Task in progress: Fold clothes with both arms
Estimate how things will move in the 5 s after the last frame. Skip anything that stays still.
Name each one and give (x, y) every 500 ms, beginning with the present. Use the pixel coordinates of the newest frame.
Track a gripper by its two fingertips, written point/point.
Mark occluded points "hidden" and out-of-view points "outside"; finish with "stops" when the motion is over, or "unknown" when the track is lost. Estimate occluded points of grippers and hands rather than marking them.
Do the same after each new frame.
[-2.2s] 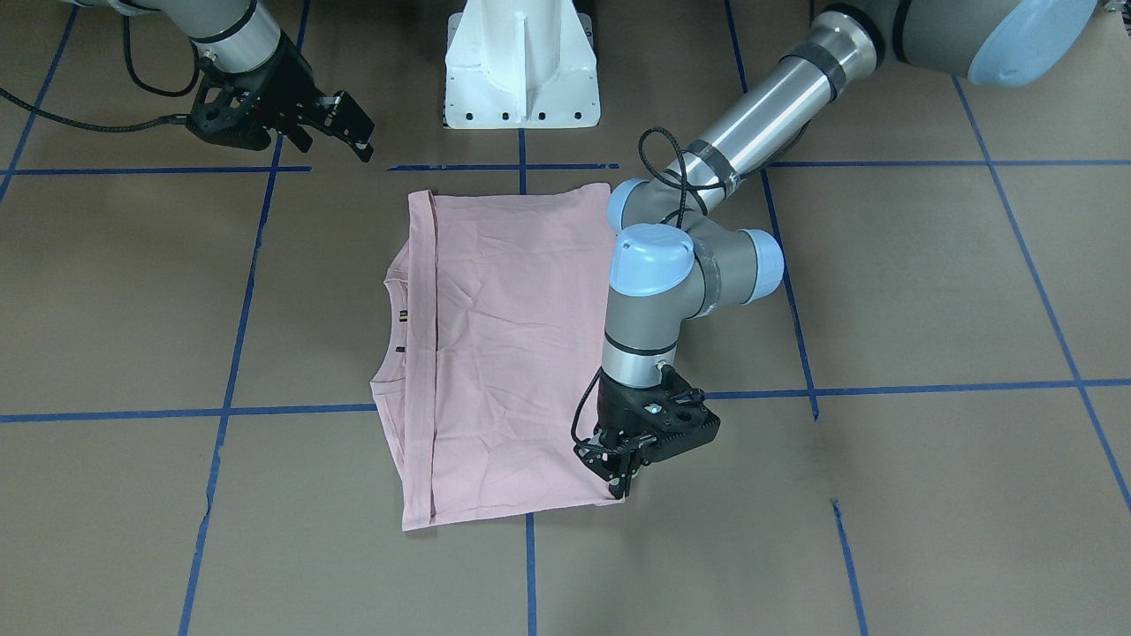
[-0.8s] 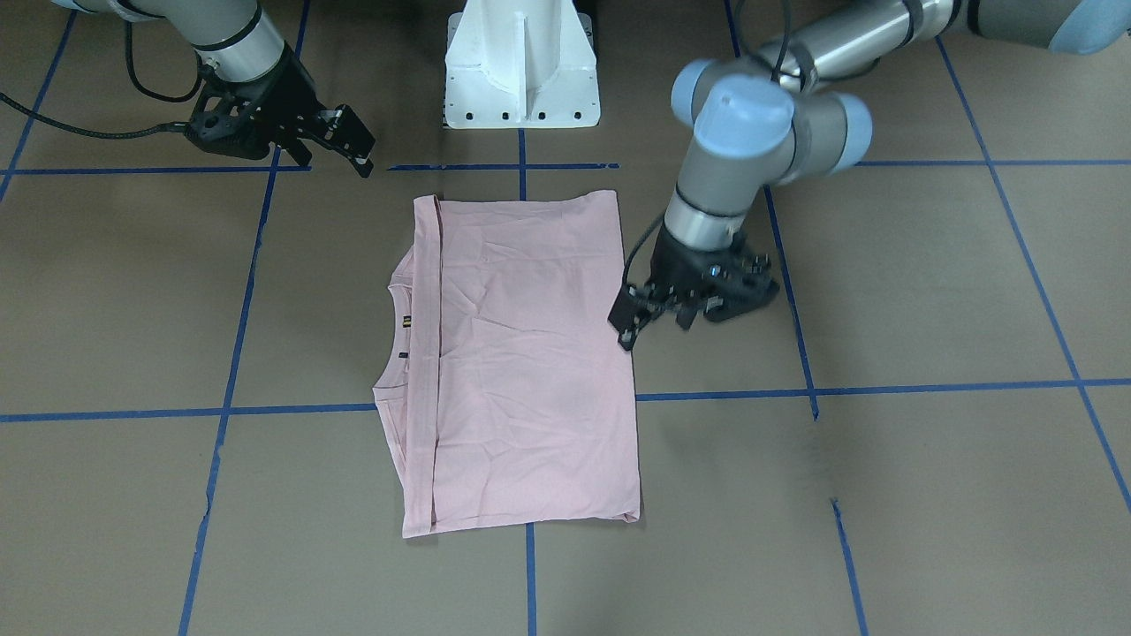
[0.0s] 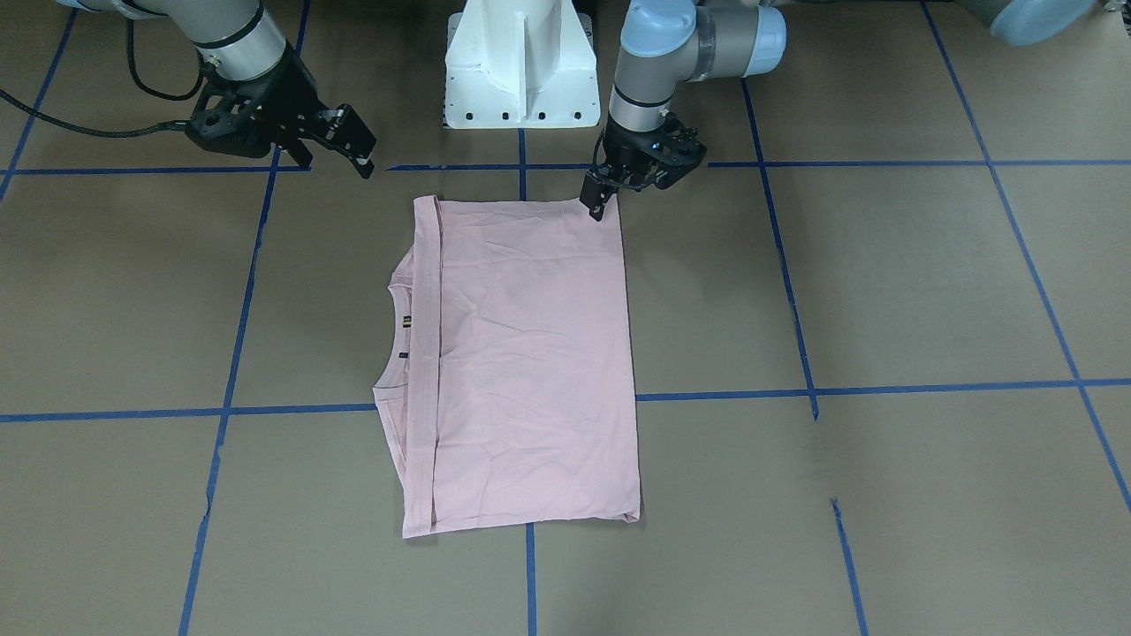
robot's left gripper: (633, 194)/(596, 220) (628, 186)/(592, 212) (623, 190)/(590, 215) (615, 198)/(594, 213) (604, 205)/(603, 206) (603, 196)/(601, 197) stops
robot's right gripper: (369, 175)/(312, 166) (380, 175)/(322, 168) (381, 176)/(323, 169) (380, 176)/(322, 169) (378, 179)/(321, 171) (391, 202)/(336, 189) (428, 223)/(378, 203) (454, 230)/(406, 208) stops

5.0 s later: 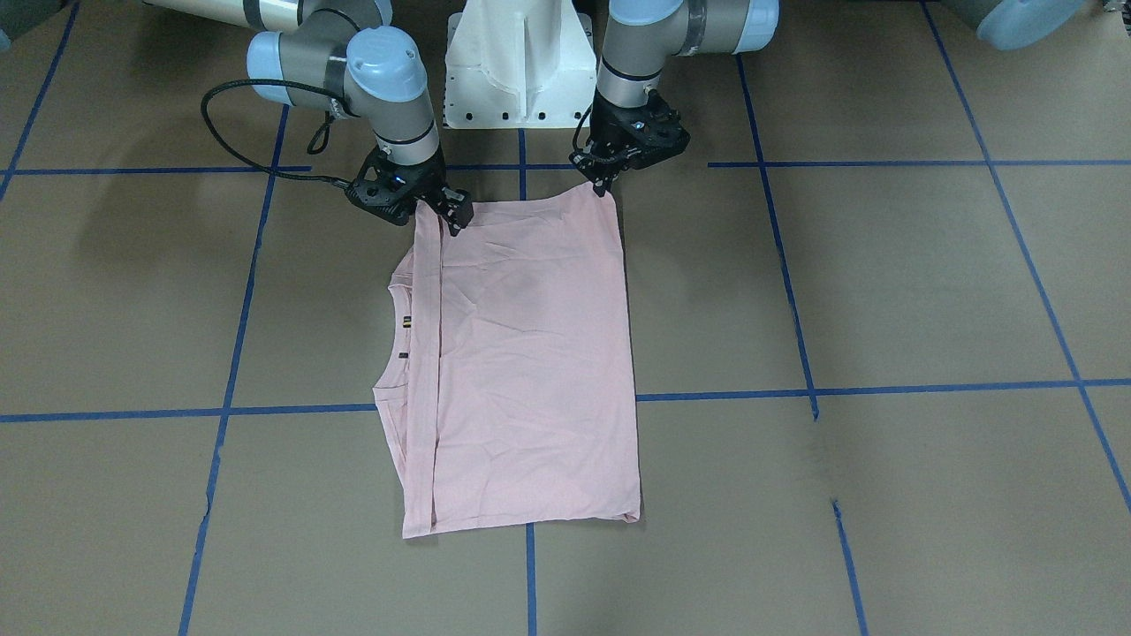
pink T-shirt: (514, 364) (514, 363) (513, 361) (511, 359) (512, 348) (514, 333) (517, 318) (520, 314) (520, 343) (520, 372) (508, 394)
robot's left gripper: (600, 194)/(599, 195) (601, 195)/(599, 196) (601, 196)/(600, 196) (600, 195)/(599, 196) (596, 183)/(595, 183) (595, 137)/(594, 138) (592, 129)/(591, 129) (600, 190)/(598, 190) (603, 233)/(602, 234) (614, 305)/(612, 305) (692, 422)/(662, 437)
robot's right gripper: (457, 233)/(413, 213) (451, 232)/(421, 218) (440, 227)/(433, 224) (444, 224)/(442, 223) (446, 211)/(444, 210) (449, 167)/(446, 167) (454, 172)/(452, 171) (449, 235)/(447, 235) (445, 270)/(442, 269) (455, 337)/(453, 336) (425, 472)/(406, 462)

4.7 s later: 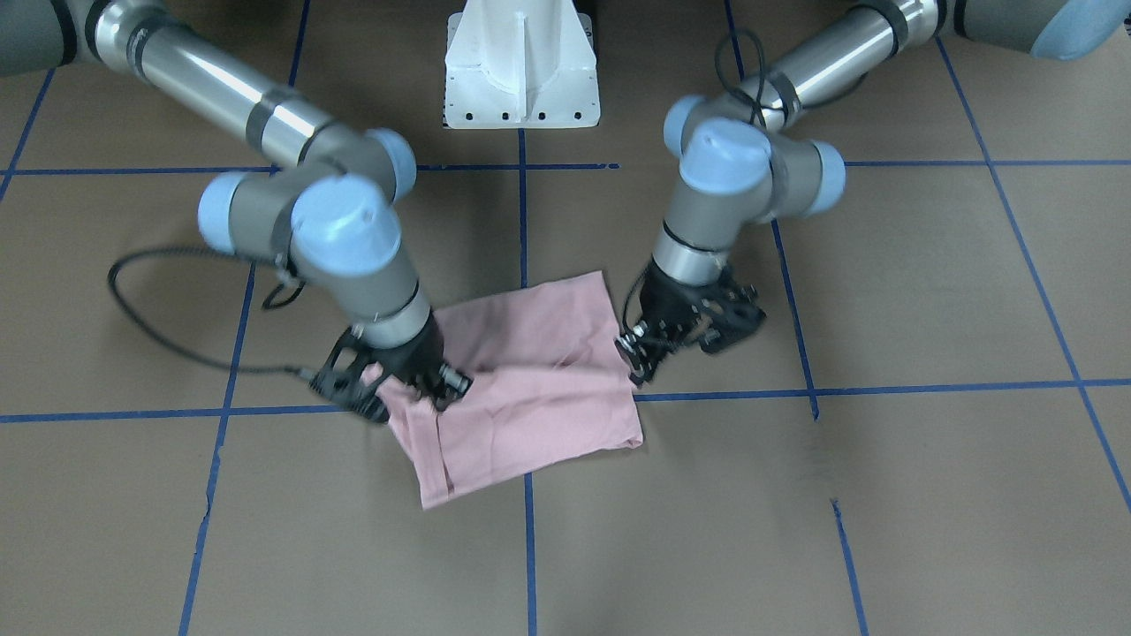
pink T-shirt: (520, 385) (498, 401) stops
robot's left gripper: (642, 381)/(638, 383) (709, 426)/(667, 446) (754, 421)/(701, 440) (943, 396)/(880, 399) outside/(1067, 316) outside outside outside stops
robot's right gripper: (444, 408)/(441, 406) (421, 496)/(382, 475) (338, 544)/(272, 516) (79, 516)/outside outside outside outside outside outside outside outside

